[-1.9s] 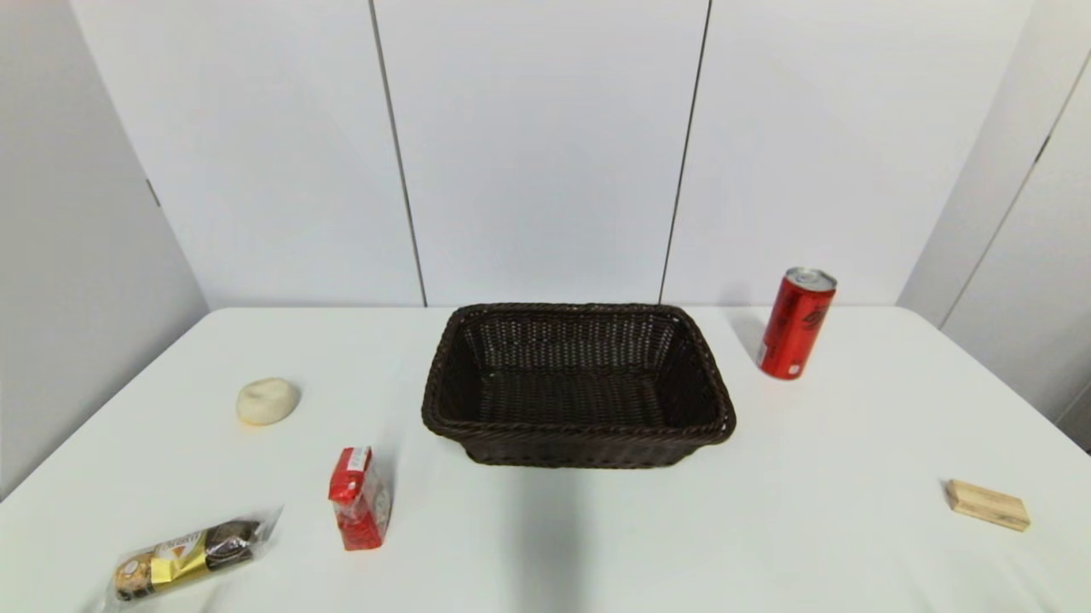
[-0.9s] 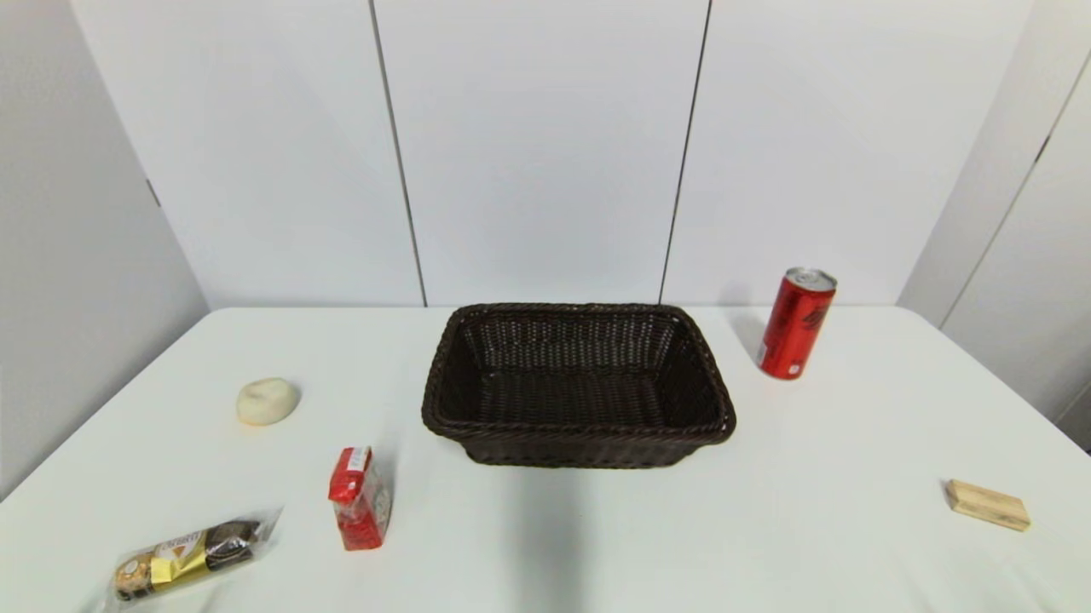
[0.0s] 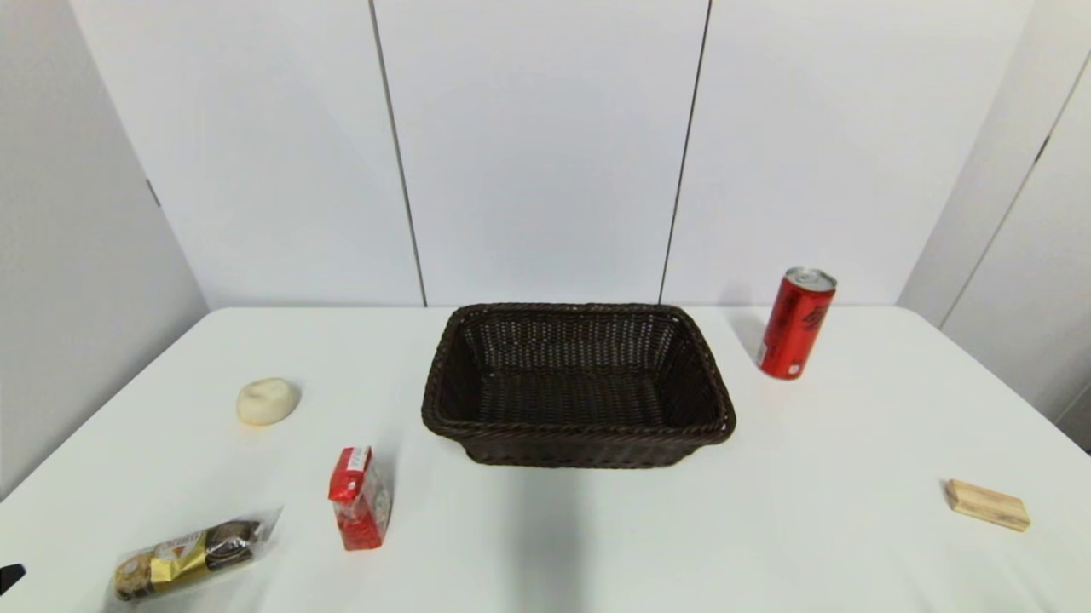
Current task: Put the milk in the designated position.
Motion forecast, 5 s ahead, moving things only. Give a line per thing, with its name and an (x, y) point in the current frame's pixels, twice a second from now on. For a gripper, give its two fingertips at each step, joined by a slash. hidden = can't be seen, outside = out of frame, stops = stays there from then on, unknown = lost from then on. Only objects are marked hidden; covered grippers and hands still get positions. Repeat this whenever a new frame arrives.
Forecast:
small red milk carton: (360, 497) (360, 497) (360, 497) (360, 497) (359, 496) (358, 492) (359, 484) (358, 474) (347, 466) (334, 427) (368, 414)
robot's left gripper: (6, 578)/outside (181, 493)/(244, 604) (266, 443)/(302, 549) (315, 454)/(334, 554) (342, 439)/(359, 519) (362, 446)/(375, 520) (370, 441)/(383, 515) (375, 454)/(382, 493) (373, 467)/(377, 489) (343, 414)/(351, 437) (393, 390)/(399, 422)

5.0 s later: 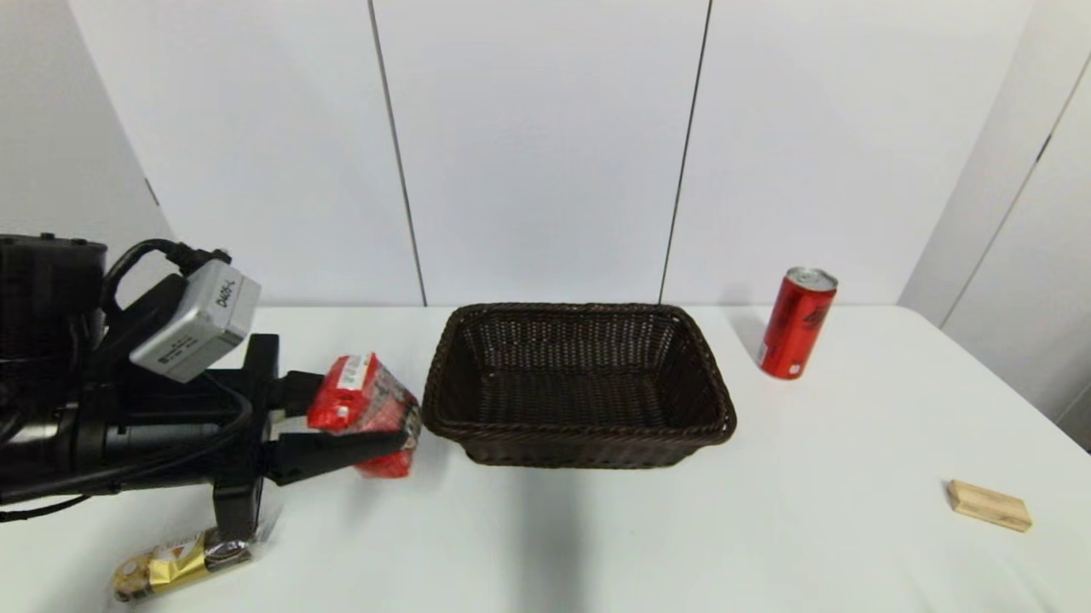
small red milk carton: (368, 414) (466, 464) (542, 504) (549, 517) (549, 528) stops
robot's left gripper: (393, 390)/(399, 422) (491, 444)/(494, 482) (560, 484)/(563, 520) (568, 500)/(572, 534) (565, 511)/(568, 544) (564, 505)/(570, 543) (564, 474)/(578, 550) (547, 483)/(564, 581) (510, 460)/(534, 570) (418, 372)/(475, 468) (154, 282)/(261, 337)

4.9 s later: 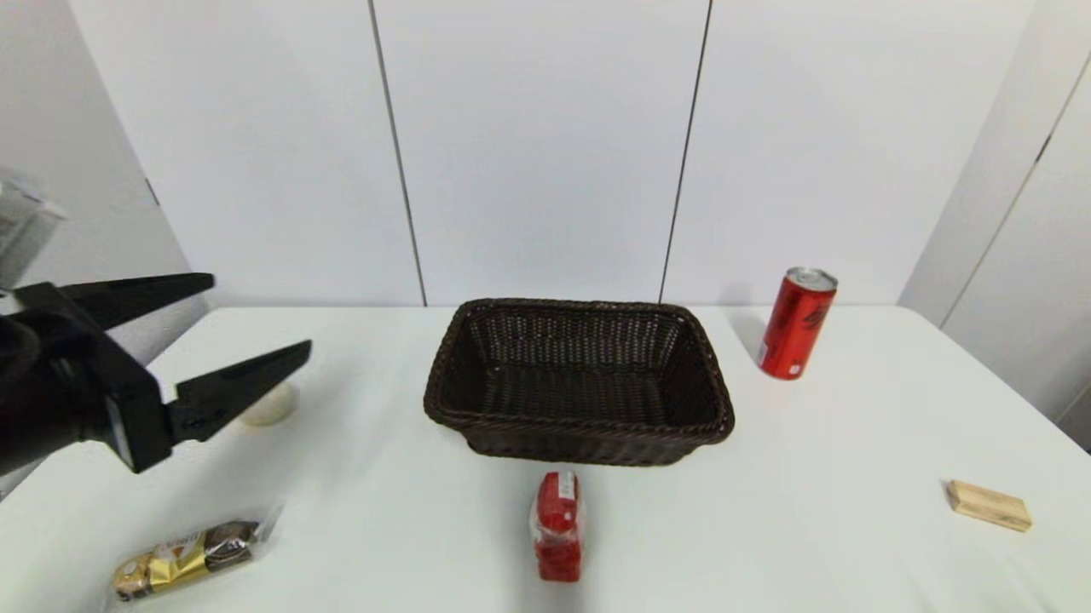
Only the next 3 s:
robot's left gripper: (197, 284)/(297, 343) outside/(89, 425) outside/(67, 601) outside outside stops

